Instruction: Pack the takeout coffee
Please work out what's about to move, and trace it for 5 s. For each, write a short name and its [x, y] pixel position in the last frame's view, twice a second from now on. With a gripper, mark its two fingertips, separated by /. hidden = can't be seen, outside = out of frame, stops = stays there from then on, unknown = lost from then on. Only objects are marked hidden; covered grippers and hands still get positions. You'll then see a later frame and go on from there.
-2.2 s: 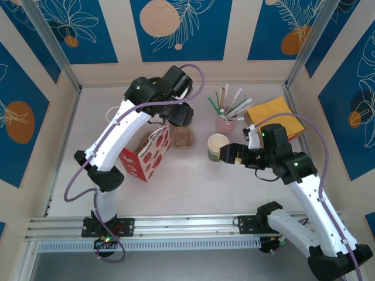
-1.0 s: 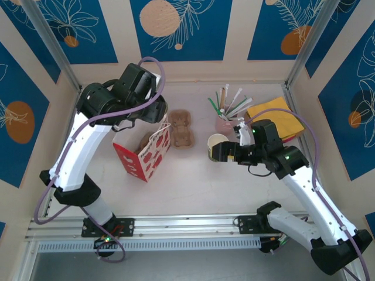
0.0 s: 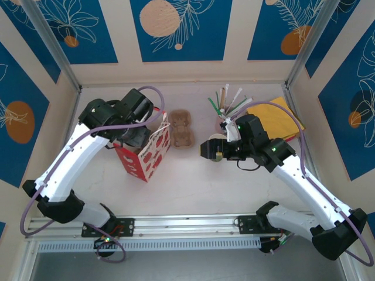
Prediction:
robot's left gripper: [126, 130]/[141, 137] [126, 133]/[140, 139] [127, 136]/[141, 141] [131, 139]/[144, 144] [133, 142]/[146, 147] [134, 144]/[146, 149] [134, 148]/[146, 153] [134, 149]/[146, 154] [134, 149]/[146, 154] [133, 151]/[145, 156] [131, 152]/[144, 157]

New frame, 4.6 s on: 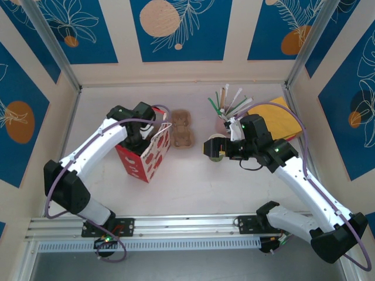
robot's right gripper: [204, 149]/[220, 150] [204, 149]/[220, 151] [204, 149]/[220, 151] [203, 150]/[219, 151] [196, 151]/[212, 150] stops

